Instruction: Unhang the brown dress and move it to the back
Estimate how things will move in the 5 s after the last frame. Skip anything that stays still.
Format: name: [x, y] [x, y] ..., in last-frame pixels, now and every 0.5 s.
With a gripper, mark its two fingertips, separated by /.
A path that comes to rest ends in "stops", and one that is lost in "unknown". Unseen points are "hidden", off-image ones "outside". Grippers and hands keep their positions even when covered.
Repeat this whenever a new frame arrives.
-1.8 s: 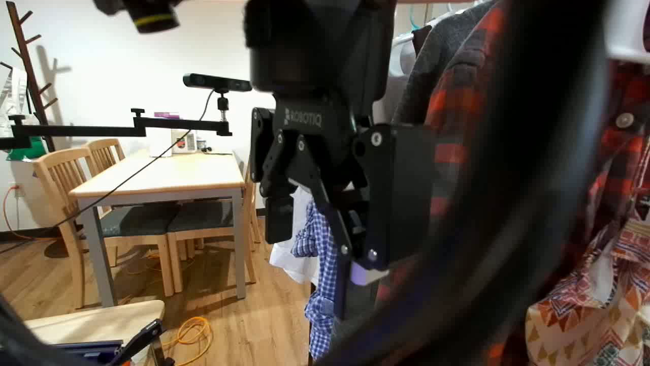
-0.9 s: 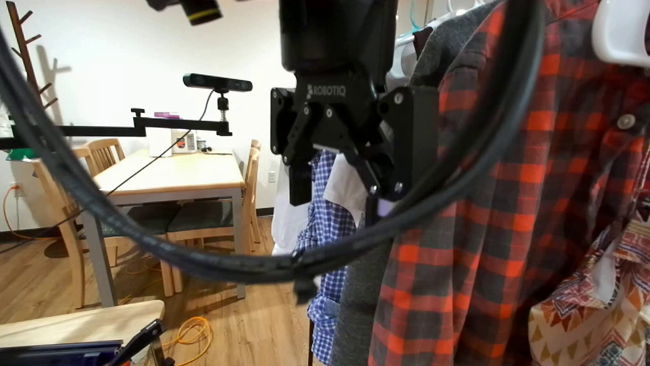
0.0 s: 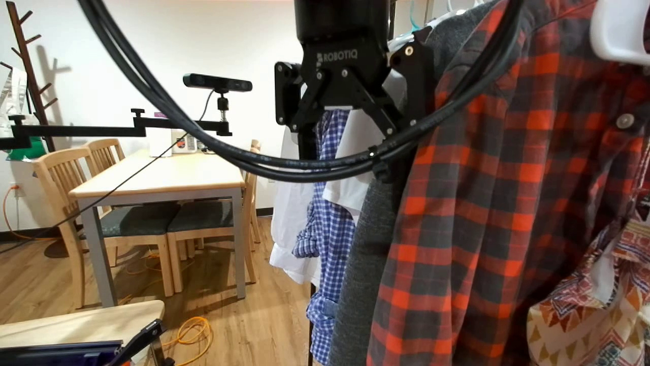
gripper: [388, 181]/[313, 169] [428, 102]/[336, 111] [430, 10]/[347, 38] outside/[361, 1] outside outside/[406, 12] outside outside outside/[471, 2] outside outside

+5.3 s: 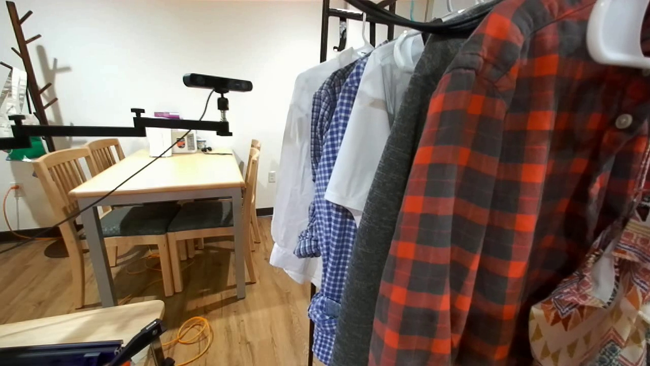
brown dress on white hanger: [450, 205] [449, 191] [432, 183] [404, 198] [358, 213] [333, 221] [325, 227] [265, 234] [242, 237] [246, 238] [251, 236]
gripper: outside outside outside outside outside outside outside [295, 26]/[291, 27] [256, 37]/[252, 38] [258, 37]/[255, 38] [256, 21]/[253, 22]

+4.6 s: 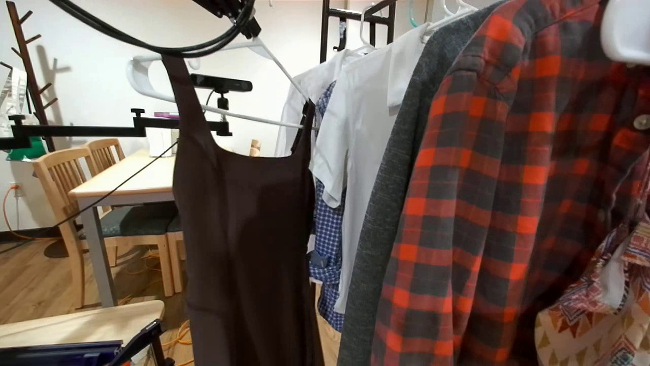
brown dress on white hanger: [247, 238] [252, 235] [257, 232] [257, 232] [232, 243] [232, 219] [270, 227] [273, 223] [271, 217] [282, 218] [293, 218]
gripper: [257, 35]/[254, 36] [256, 23]/[254, 24] [257, 28]/[254, 29] [263, 35]/[261, 36] [241, 54]/[239, 55] [237, 41]/[235, 41] [272, 29]/[271, 30] [271, 36]/[270, 36] [299, 1]/[297, 3] outside [308, 29]/[307, 30]

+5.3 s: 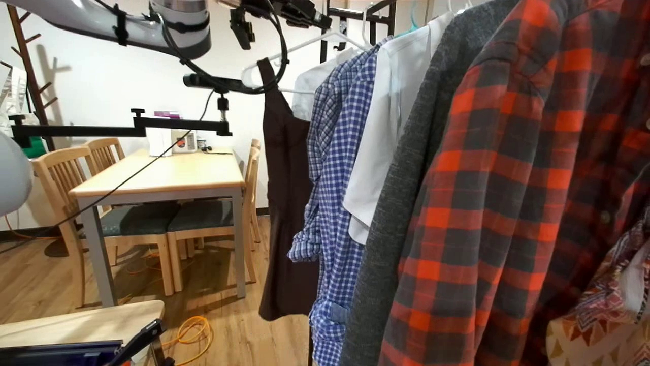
brown dress on white hanger: [317, 198] [345, 194] [342, 198] [349, 198] [353, 199] [353, 199] [355, 193] [363, 193] [366, 196] [366, 201] [366, 201]
gripper: [329, 25]/[328, 26] [350, 7]/[349, 9] [365, 12]/[364, 14] [378, 21]/[377, 22] [382, 40]/[380, 41] [379, 36]/[378, 37] [373, 6]/[371, 8] [394, 10]/[393, 11] [403, 22]/[401, 24] [406, 12]/[397, 21] outside/[379, 4]

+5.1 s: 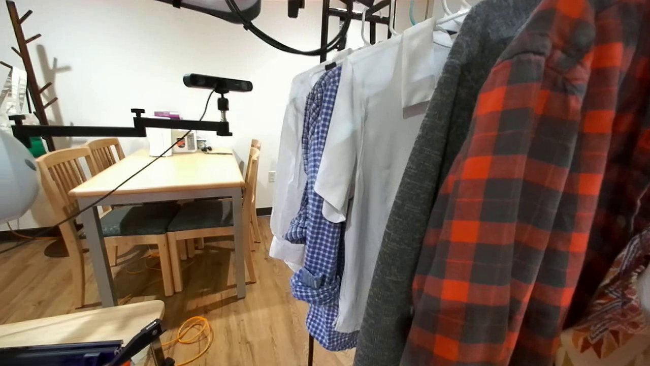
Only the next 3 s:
gripper: outside/[374, 2] outside/[339, 4] outside outside outside outside outside/[256, 11]

